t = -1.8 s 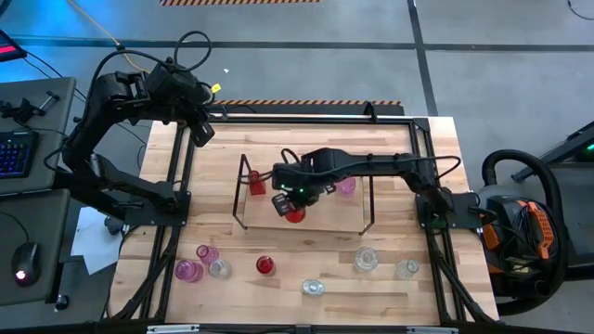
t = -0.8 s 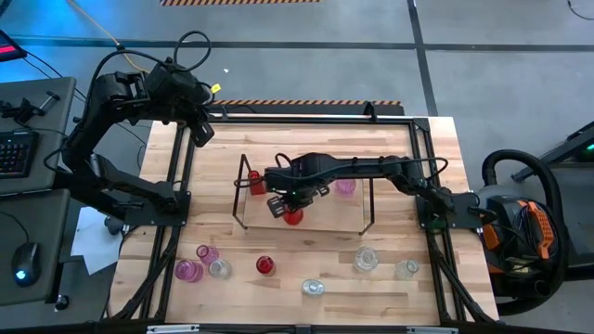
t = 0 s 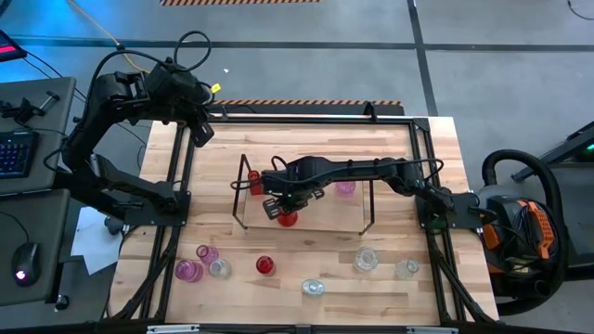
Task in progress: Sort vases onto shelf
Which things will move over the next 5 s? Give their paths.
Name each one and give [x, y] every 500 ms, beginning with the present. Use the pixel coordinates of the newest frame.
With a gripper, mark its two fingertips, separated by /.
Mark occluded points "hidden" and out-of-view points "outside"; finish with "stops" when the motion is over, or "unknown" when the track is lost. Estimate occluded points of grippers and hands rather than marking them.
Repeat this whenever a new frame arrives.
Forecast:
round red vase: [287, 216] [284, 216] [278, 215] [274, 214] [273, 213] [273, 213] [273, 213] [273, 213] [273, 213] [269, 214] [264, 214]
robot's right gripper: [288, 210]/[289, 209] [283, 209]/[288, 207] [276, 206]/[281, 204] [269, 200]/[274, 197] [277, 202]/[281, 199] [294, 213]/[295, 213] [292, 214]/[292, 214] [284, 209]/[284, 209] [283, 214]/[283, 214] [276, 214]/[276, 214] [271, 210]/[271, 210]

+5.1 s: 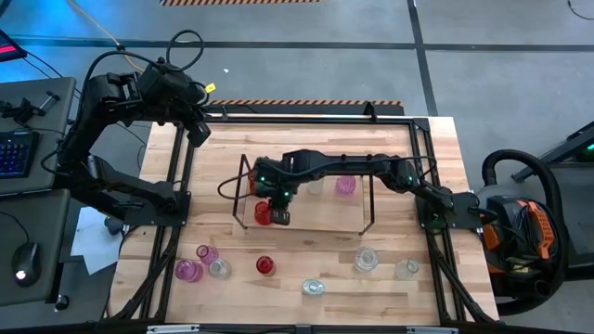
robot's right gripper: [270, 209]/[270, 209] [272, 213]/[272, 213] [268, 221]/[268, 221] [265, 217]/[265, 217] [258, 215]/[258, 215] [256, 211]/[256, 211] [256, 204]/[256, 204] [252, 201]/[252, 201] [249, 195]/[249, 195] [264, 208]/[264, 208] [275, 205]/[275, 205]

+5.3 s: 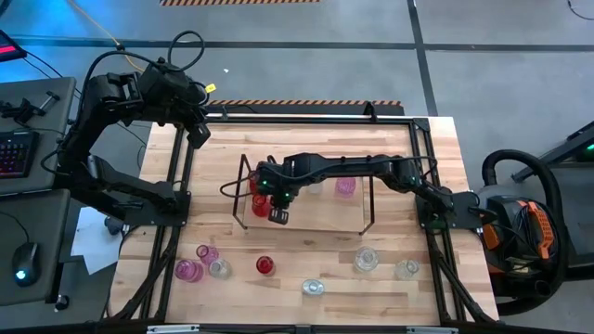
robot's left gripper: [208, 113]/[211, 118] [208, 113]/[211, 118] [208, 113]/[211, 118] [208, 113]/[211, 118] [208, 113]/[211, 118] [208, 113]/[211, 118] [205, 113]/[208, 118] [204, 113]/[208, 118] [204, 113]/[208, 118] [213, 116]/[216, 121] [223, 117]/[226, 121]
robot's right gripper: [274, 206]/[274, 206] [268, 201]/[268, 201] [265, 200]/[265, 200] [262, 196]/[262, 196] [271, 205]/[271, 205] [271, 208]/[271, 208] [271, 203]/[271, 203] [266, 196]/[266, 196] [254, 181]/[254, 181] [247, 161]/[247, 161] [257, 159]/[257, 159]

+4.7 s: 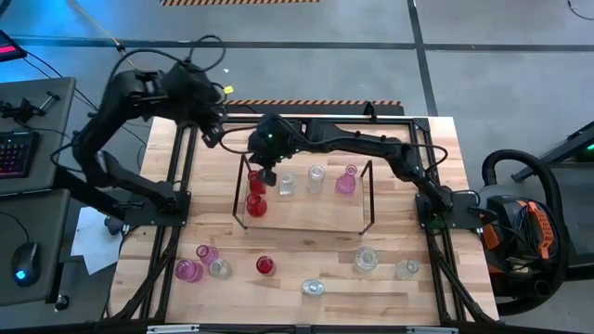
robot's left gripper: [220, 118]/[224, 123] [216, 113]/[220, 118] [191, 107]/[195, 113] stops
robot's right gripper: [250, 160]/[250, 160] [257, 161]/[257, 161] [255, 166]/[255, 166] [252, 171]/[252, 171] [251, 166]/[251, 166] [252, 195]/[252, 195] [243, 226]/[243, 226] [247, 216]/[247, 216] [251, 217]/[251, 217] [252, 211]/[252, 211] [251, 207]/[251, 207]

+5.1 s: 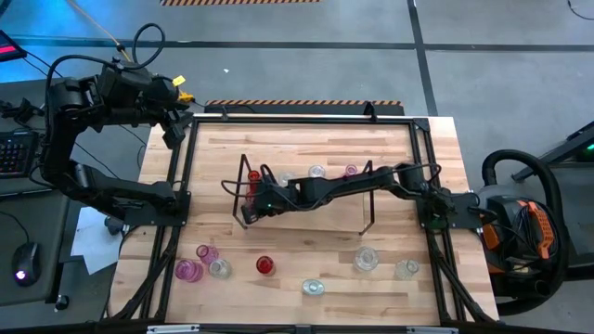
robot's right gripper: [251, 206]/[251, 206] [251, 202]/[251, 202] [253, 199]/[253, 199] [255, 198]/[255, 198] [248, 205]/[248, 205] [257, 231]/[257, 231] [256, 243]/[257, 243] [262, 254]/[269, 247] [279, 257]/[285, 247] [274, 246]/[280, 237] [256, 250]/[264, 243]

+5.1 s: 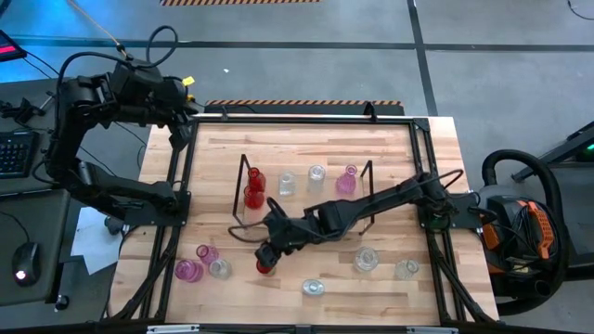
slim red vase: [265, 265] hidden hidden hidden hidden [253, 266] hidden [251, 257] stops
robot's left gripper: [198, 113]/[201, 119] [198, 113]/[201, 119] [198, 113]/[201, 119] [198, 113]/[201, 119] [198, 113]/[201, 119] [198, 113]/[201, 119] [198, 113]/[201, 119] [198, 113]/[201, 119] [198, 114]/[201, 119] [204, 175]/[203, 181] [232, 210]/[230, 215]
robot's right gripper: [257, 254]/[265, 247] [262, 261]/[270, 254] [264, 265]/[272, 258] [264, 265]/[272, 257] [267, 256]/[268, 256] [263, 256]/[263, 256] [256, 247]/[256, 247] [262, 244]/[262, 244] [253, 249]/[253, 249] [257, 213]/[257, 213] [310, 157]/[310, 157]

